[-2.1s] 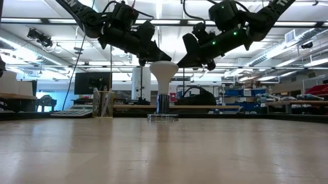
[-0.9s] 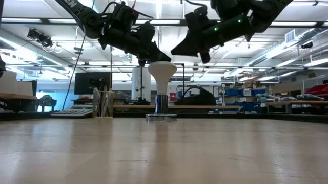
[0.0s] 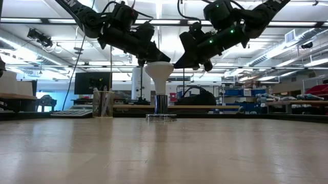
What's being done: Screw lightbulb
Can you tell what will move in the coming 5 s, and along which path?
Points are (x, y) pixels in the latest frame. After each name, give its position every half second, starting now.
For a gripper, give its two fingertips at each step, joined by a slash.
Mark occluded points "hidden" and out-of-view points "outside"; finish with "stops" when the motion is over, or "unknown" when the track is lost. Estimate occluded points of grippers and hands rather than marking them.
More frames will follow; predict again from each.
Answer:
robot's left gripper: (169, 64)/(169, 64) (169, 62)/(169, 62) (169, 60)/(169, 60) (170, 58)/(170, 58) (171, 56)/(171, 56) (163, 60)/(163, 60) (160, 59)/(160, 59) (157, 62)/(157, 62) stops
robot's right gripper: (173, 67)/(174, 67) (175, 61)/(176, 61) (176, 61)/(176, 61) (176, 61)/(176, 61) (176, 61)/(177, 62) (176, 59)/(176, 60) (176, 59)/(176, 60) (176, 57)/(176, 57) (170, 58)/(171, 58) (172, 64)/(172, 64) (172, 68)/(173, 68)

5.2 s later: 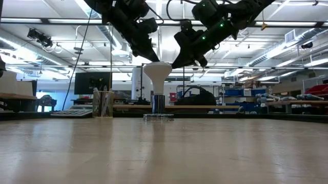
robot's right gripper: (171, 67)/(172, 67) (172, 62)/(172, 62) (171, 70)/(171, 70) (170, 63)/(171, 64) (170, 67)/(170, 68) (164, 60)/(164, 61) (171, 67)/(171, 67) (171, 67)/(171, 68) (170, 67)/(170, 67) (165, 61)/(165, 62) (170, 71)/(170, 71)

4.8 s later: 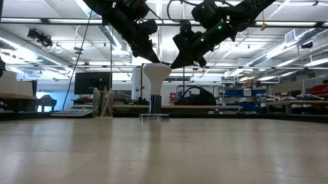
robot's right gripper: (171, 68)/(171, 68) (168, 68)/(168, 68) (170, 67)/(171, 68) (169, 68)/(169, 68) (168, 64)/(168, 64) (168, 70)/(168, 70) (167, 74)/(167, 74) (170, 68)/(170, 68) (166, 69)/(166, 70) (166, 62)/(167, 62) (166, 69)/(166, 69)

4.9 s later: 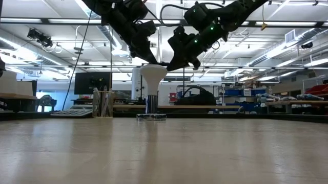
robot's left gripper: (156, 65)/(156, 65) (155, 66)/(155, 66) (155, 66)/(155, 66) (155, 66)/(155, 66) (155, 63)/(155, 63) (149, 63)/(149, 63) (147, 66)/(147, 66) stops
robot's right gripper: (167, 70)/(167, 70) (162, 65)/(162, 65) (165, 70)/(166, 70) (160, 66)/(161, 66) (163, 63)/(164, 63) (165, 63)/(165, 64) (163, 69)/(164, 69) (159, 66)/(159, 66) (163, 69)/(163, 69) (158, 67)/(158, 67) (163, 67)/(163, 67)

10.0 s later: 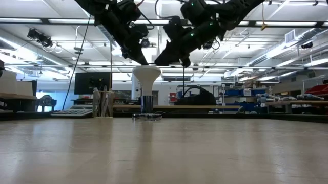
robot's left gripper: (147, 67)/(147, 67) (147, 67)/(147, 67) (147, 67)/(147, 67) (147, 67)/(147, 67) (147, 66)/(147, 66) (145, 62)/(145, 62) (138, 61)/(138, 61) (133, 69)/(133, 69) (135, 69)/(135, 69) (135, 63)/(135, 63) (140, 64)/(140, 64)
robot's right gripper: (156, 63)/(156, 63) (160, 68)/(160, 69) (153, 64)/(153, 65) (160, 71)/(160, 71) (153, 66)/(153, 67) (155, 63)/(155, 63) (157, 65)/(157, 65) (160, 62)/(161, 62) (167, 56)/(167, 57) (166, 55)/(166, 55) (163, 57)/(163, 57)

